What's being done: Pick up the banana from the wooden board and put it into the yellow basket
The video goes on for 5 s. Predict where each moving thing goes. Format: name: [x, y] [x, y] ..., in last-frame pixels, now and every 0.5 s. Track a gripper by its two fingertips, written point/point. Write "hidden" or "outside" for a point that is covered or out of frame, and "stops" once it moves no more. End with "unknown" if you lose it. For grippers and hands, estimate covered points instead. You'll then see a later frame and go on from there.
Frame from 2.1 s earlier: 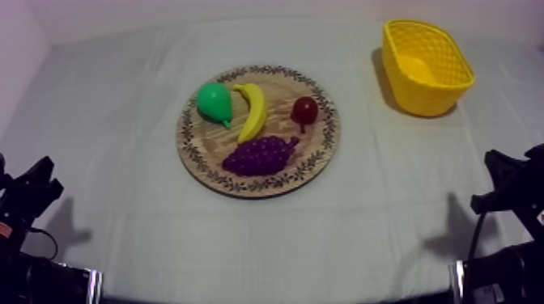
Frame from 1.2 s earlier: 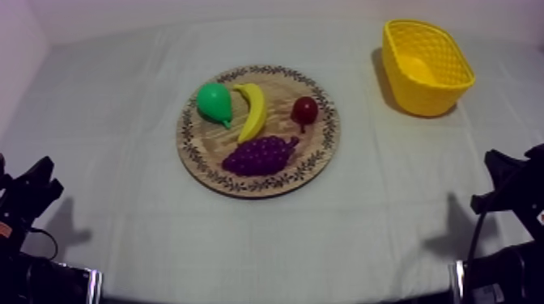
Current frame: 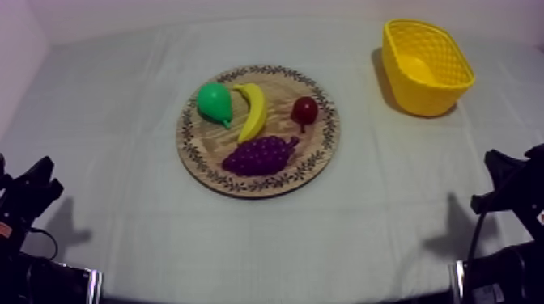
robot's right gripper: [489, 155]/[489, 155] [488, 155]/[488, 155] [495, 143]/[495, 143] [505, 86]/[505, 85] [500, 10]/[500, 10] outside outside outside [343, 19]/[343, 19] [330, 16]/[330, 15] [283, 16]/[284, 16]

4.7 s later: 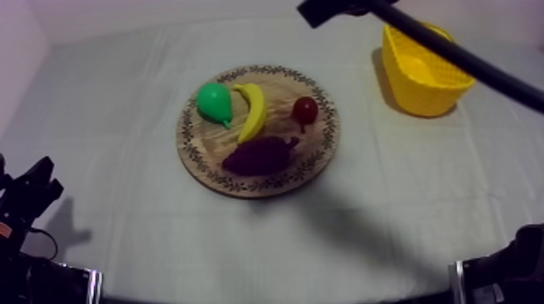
yellow banana: [254, 111] [254, 111] [254, 111] [254, 111] [254, 111] [254, 111] [254, 111] [254, 111] [254, 111] [256, 108] [261, 100]
robot's right gripper: [315, 12]/[315, 11] [270, 9]/[271, 9] [263, 25]/[264, 25] [265, 29]/[271, 27] [244, 35]/[295, 19] [239, 46]/[288, 28] [232, 59]/[276, 44] [234, 83]/[272, 70] [244, 107]/[277, 95] [243, 117]/[275, 105] [250, 109]/[267, 103]

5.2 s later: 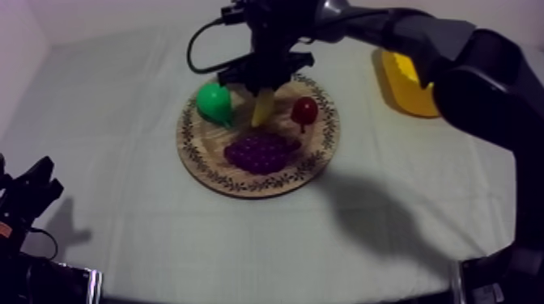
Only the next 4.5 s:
yellow banana: [263, 97] [297, 37] [382, 3] [394, 26] [406, 49] [418, 72] stops
robot's right gripper: [253, 93]/[271, 87] [286, 28]/[307, 23] outside [432, 13]/[449, 14] [426, 42]/[441, 42] [420, 43]/[450, 44] [463, 31]/[465, 32] [491, 83]/[492, 83] [489, 144]/[490, 144] [494, 153]/[495, 153]

